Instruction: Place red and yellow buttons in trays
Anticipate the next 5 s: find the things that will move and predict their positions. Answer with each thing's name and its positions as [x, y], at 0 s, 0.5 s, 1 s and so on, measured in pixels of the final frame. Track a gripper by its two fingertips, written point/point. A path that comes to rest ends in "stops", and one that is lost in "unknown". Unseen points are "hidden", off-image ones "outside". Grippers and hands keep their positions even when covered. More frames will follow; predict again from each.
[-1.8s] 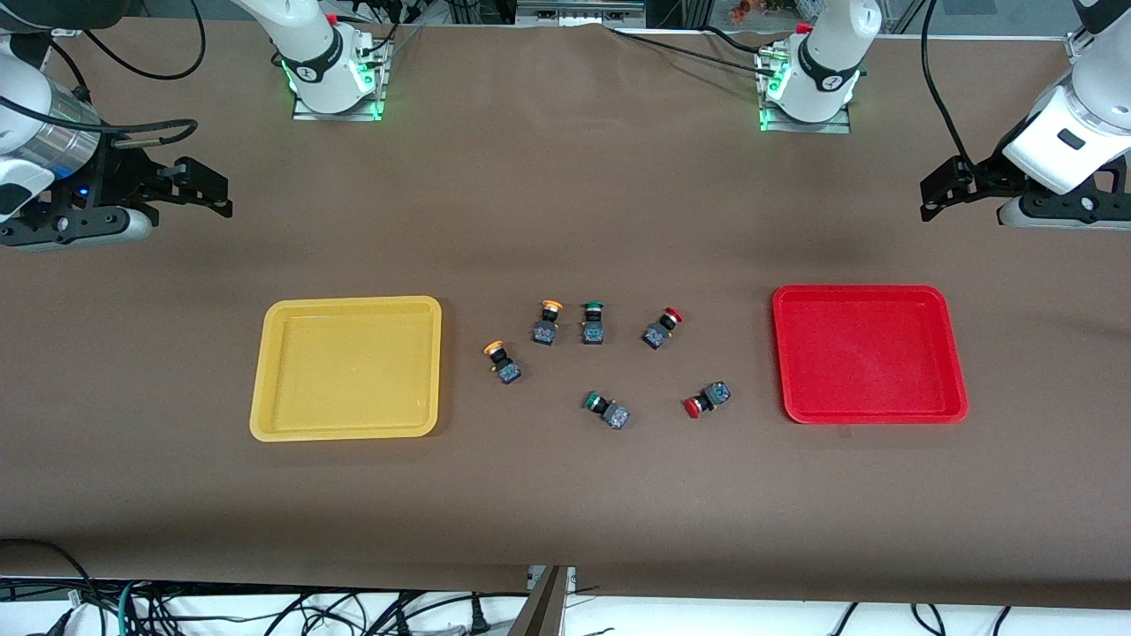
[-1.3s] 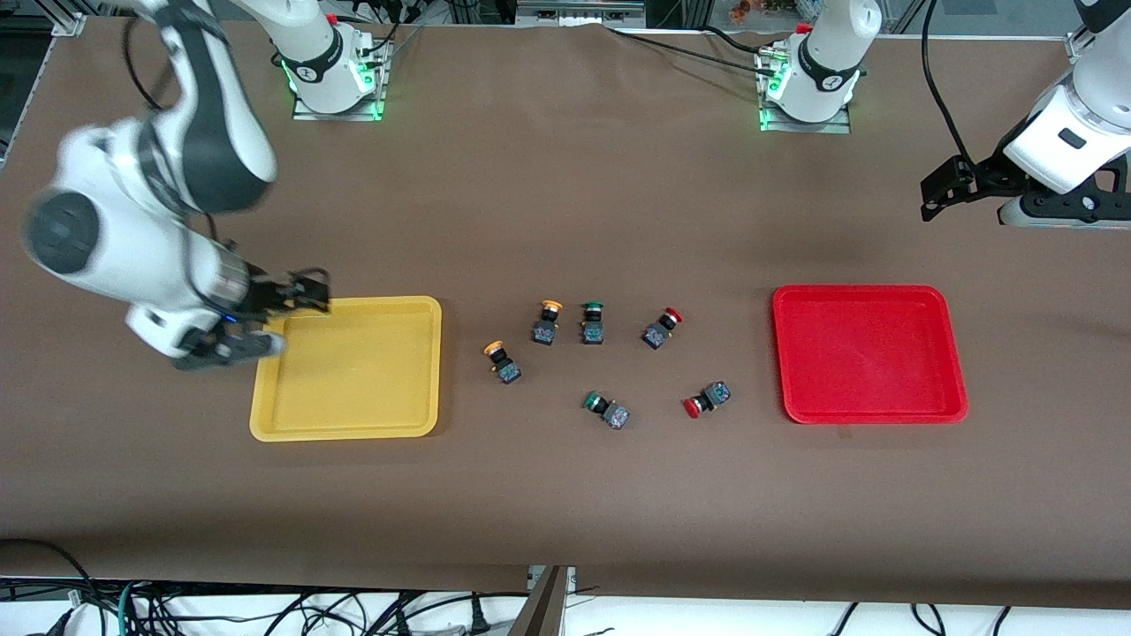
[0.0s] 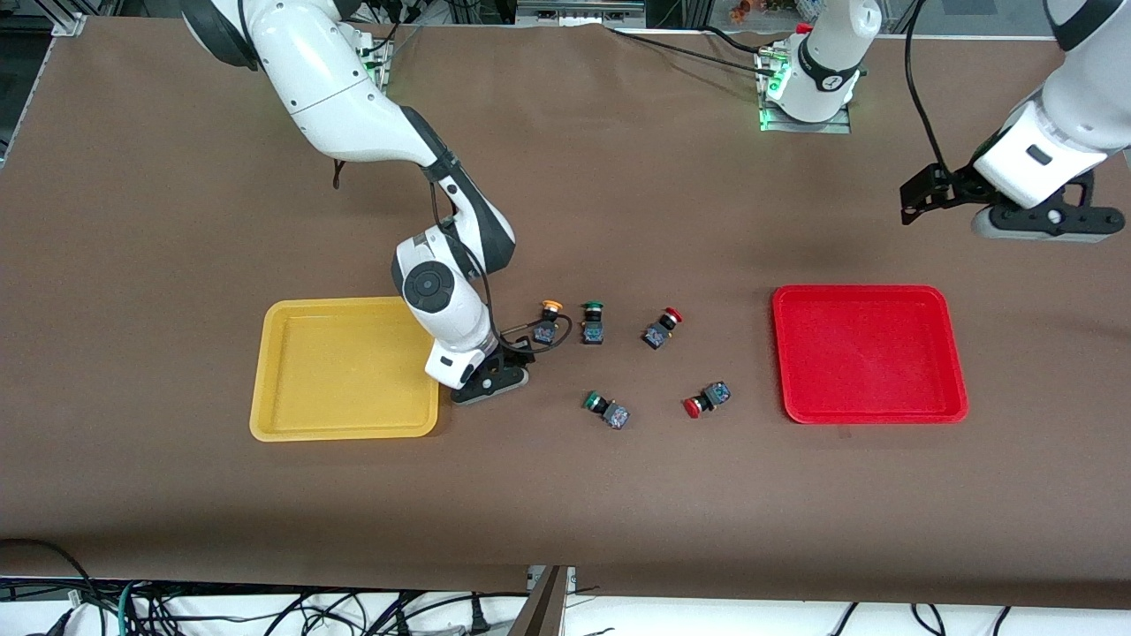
yellow push button: hidden hidden [336, 376] [313, 380] [313, 380] [313, 380] [313, 380] [313, 380] hidden hidden [313, 380]
yellow push button: [546, 322] [546, 322] [546, 322] [546, 322] [546, 322] [546, 322] [501, 332] [410, 353] [391, 350] stops
red push button: [707, 399] [707, 399] [707, 399] [707, 399] hidden hidden [742, 396] [807, 368] [814, 355] hidden hidden
robot's left gripper: [904, 219]/[972, 222] [796, 297]/[850, 317] [743, 373]/[782, 408] [708, 384]/[742, 419] [695, 380]/[723, 411] [704, 392]/[717, 408] [735, 392]/[750, 409] [802, 350]/[817, 365] [809, 340]/[823, 353] [807, 337]/[835, 364] [770, 318]/[802, 357]
robot's right gripper: [489, 381]/[524, 369] [425, 388]/[447, 382] [308, 394]/[342, 387] [371, 366]/[416, 370] [501, 338]/[542, 353] [532, 321]/[570, 336] [515, 326]/[534, 332] [394, 354]/[416, 355] [363, 350]/[400, 351] [270, 308]/[325, 310] [191, 235]/[254, 233]

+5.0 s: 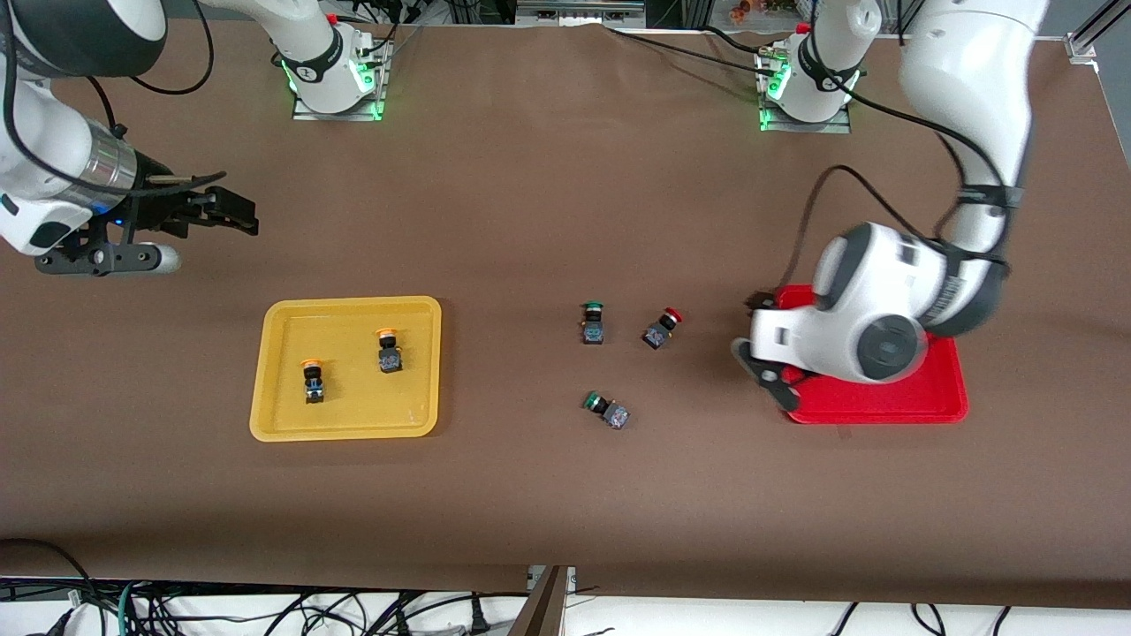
red push button: [661, 329] hidden hidden hidden hidden hidden hidden hidden hidden [878, 360] [878, 360]
robot's left gripper: [756, 314]/[790, 353] [674, 317]/[711, 353] [644, 326]/[679, 356] [640, 324]/[675, 354] [637, 321]/[665, 346] [659, 325]/[675, 338] [775, 312]/[793, 326] [858, 340]/[871, 358] [868, 346]/[888, 378] [888, 322]/[930, 359] [914, 302]/[975, 328]
robot's right gripper: [189, 232]/[253, 230] [163, 210]/[230, 207] [166, 217]/[234, 213] [165, 221]/[234, 218] stops

